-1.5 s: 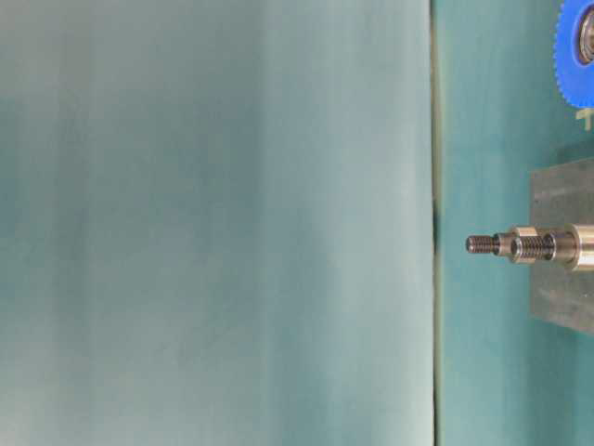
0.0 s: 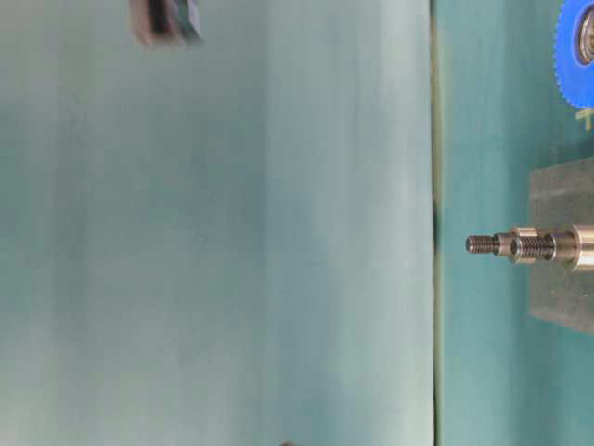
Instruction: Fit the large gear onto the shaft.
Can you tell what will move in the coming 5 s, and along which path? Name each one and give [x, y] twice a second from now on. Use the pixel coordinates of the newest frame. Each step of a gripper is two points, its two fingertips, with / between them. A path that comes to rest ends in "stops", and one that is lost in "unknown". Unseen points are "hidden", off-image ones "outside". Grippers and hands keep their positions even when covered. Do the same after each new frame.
large blue gear: [590, 39] [590, 39] [590, 39] [590, 39] [590, 39] [580, 46] [551, 96] [515, 161] [479, 226] [470, 245] [478, 245]
robot's right gripper: outside [547, 42]/[507, 51] [578, 48]/[533, 58] outside/[554, 53] outside/[568, 53] outside/[571, 45] [500, 90]/[482, 88] [443, 203]/[431, 192] [445, 240]/[433, 226] [448, 248]/[436, 233] [449, 247]/[437, 232]

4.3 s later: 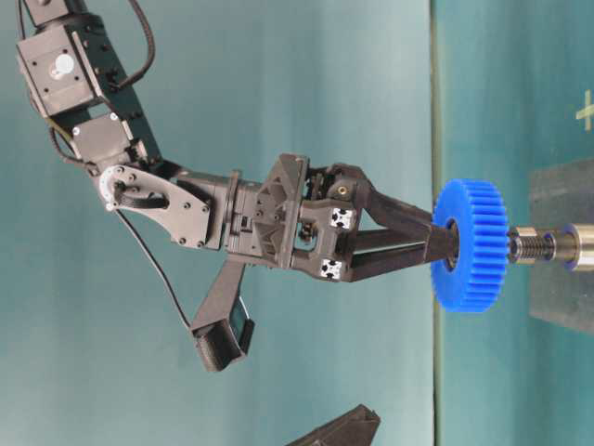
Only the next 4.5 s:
large blue gear: [470, 245] [470, 245] [494, 244] stops
robot's right gripper: [448, 248]/[436, 233] [449, 247]/[437, 232] [453, 242]/[434, 221] [448, 251]/[430, 228] [488, 217]/[463, 201] [452, 256]/[433, 235] [476, 285]/[455, 259] [472, 293]/[451, 266] [475, 291]/[452, 263] [395, 329]/[383, 297]

